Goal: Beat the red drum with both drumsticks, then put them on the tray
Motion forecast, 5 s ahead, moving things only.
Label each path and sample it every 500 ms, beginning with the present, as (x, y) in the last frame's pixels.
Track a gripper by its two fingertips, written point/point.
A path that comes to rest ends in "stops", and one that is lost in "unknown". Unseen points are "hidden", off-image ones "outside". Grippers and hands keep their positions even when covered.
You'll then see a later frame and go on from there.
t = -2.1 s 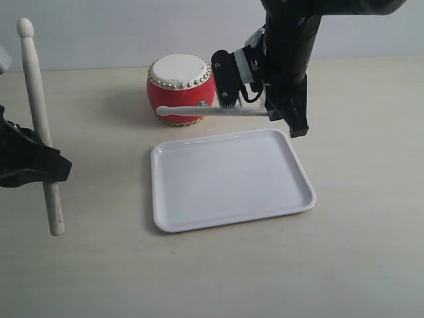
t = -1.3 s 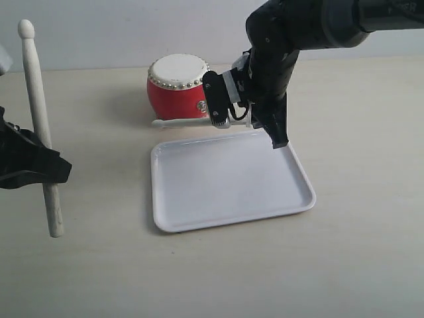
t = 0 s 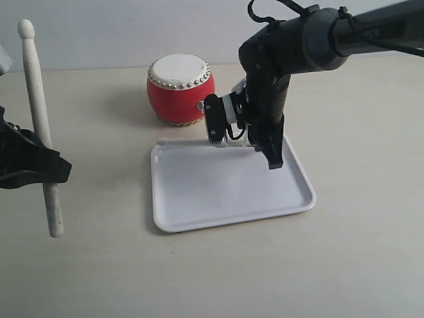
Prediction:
white wooden drumstick: (217, 142) (217, 144) (219, 152) (218, 146) stops
white wooden drumstick: (41, 129) (41, 129) (41, 129) (48, 128) (66, 125) (85, 118) (88, 115) (81, 115) (148, 116) (234, 140) (254, 165)
robot's left gripper: (59, 172)/(70, 174) (59, 172)/(70, 174) (59, 172)/(70, 174) (68, 172)/(79, 172) (89, 163)/(101, 159) (111, 144)/(120, 137) (115, 148)/(125, 142) (108, 149)/(130, 134) (90, 138)/(125, 116) (45, 126)/(83, 110) (42, 128)/(80, 114)
robot's right gripper: (261, 150)/(258, 142) (261, 154)/(259, 146) (260, 155)/(257, 143) (178, 172)/(187, 166) (114, 155)/(129, 155) (85, 178)/(110, 174) (88, 194)/(97, 191) (80, 197)/(87, 195) (114, 169)/(123, 170) (290, 197)/(292, 190) (307, 189)/(305, 180)

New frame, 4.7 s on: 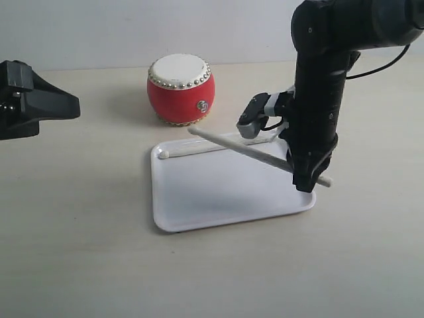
white wooden drumstick: (260, 156) (250, 171) (228, 154) (223, 151) (223, 156) (225, 168) (228, 182) (229, 184) (230, 186) (228, 183) (229, 182)
robot's left gripper: (45, 126)/(82, 110) (40, 129)/(79, 116) (39, 131)/(78, 120) (38, 132)/(78, 121) (39, 138)/(79, 128) (40, 141)/(79, 132) (40, 142)/(79, 132) (40, 143)/(80, 133) stops
robot's right gripper: (303, 194)/(305, 186) (307, 183)/(304, 174) (282, 161)/(279, 152) (276, 160)/(273, 151) (276, 168)/(273, 159) (276, 173)/(273, 164) (284, 189)/(280, 180) (285, 197)/(282, 189) (283, 196)/(280, 188) (280, 195)/(278, 186) (282, 192)/(279, 184)

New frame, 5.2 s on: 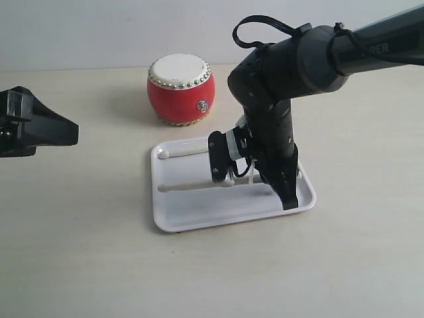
white wooden drumstick: (230, 182) (230, 186) (229, 189) stops
robot's left gripper: (41, 146)/(80, 137) (41, 146)/(80, 137) (38, 151)/(78, 144) (46, 146)/(46, 146) (16, 160)/(16, 160) (14, 159)/(15, 159) (18, 160)/(18, 160) (20, 161)/(20, 161) (19, 160)/(19, 160) outside outside
robot's right gripper: (282, 192)/(279, 183) (280, 197)/(274, 175) (284, 197)/(282, 178) (210, 114)/(211, 114) (221, 18)/(221, 18) (242, 20)/(243, 19) stops

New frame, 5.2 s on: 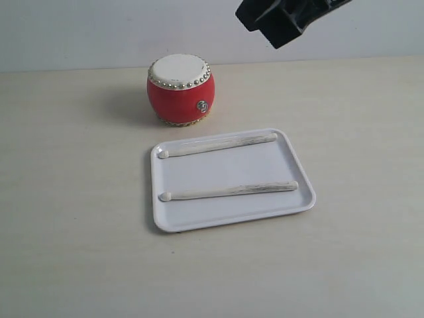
robot's right gripper: (243, 21)/(243, 21) (243, 21)/(243, 21) (243, 21)/(243, 21) (243, 21)/(243, 21) (243, 21)/(243, 21) (243, 20)/(243, 20) (244, 20)/(244, 20) (322, 44)/(322, 44) outside outside outside

